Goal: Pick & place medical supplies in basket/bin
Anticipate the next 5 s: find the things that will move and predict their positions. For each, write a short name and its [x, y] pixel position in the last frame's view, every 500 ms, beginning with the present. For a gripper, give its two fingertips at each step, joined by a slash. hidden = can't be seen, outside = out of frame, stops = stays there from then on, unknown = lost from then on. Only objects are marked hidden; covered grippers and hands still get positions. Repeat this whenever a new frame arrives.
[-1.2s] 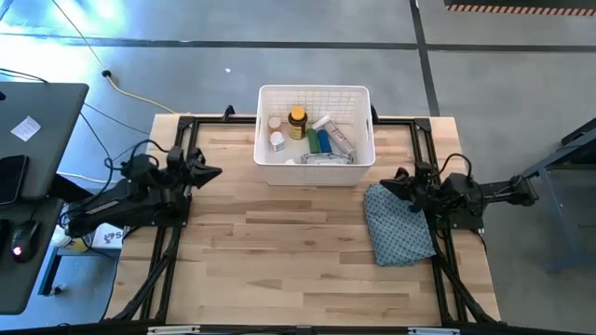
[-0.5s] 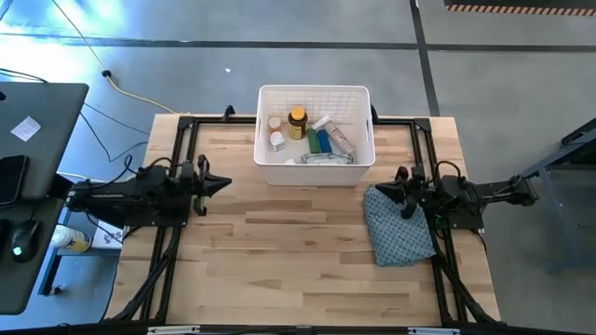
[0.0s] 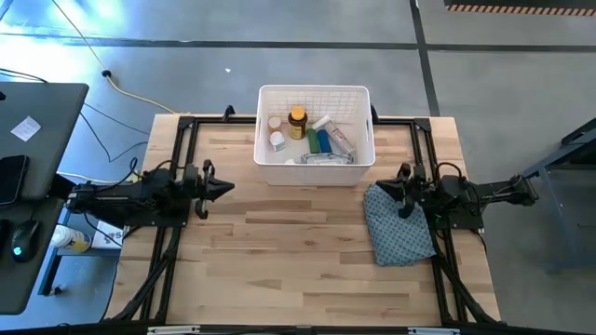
robot's right gripper: [376, 183]/[376, 183] [373, 184]/[373, 184] [373, 185]/[373, 185] [374, 184]/[374, 184] [374, 203]/[374, 203] [372, 193]/[372, 193] stops

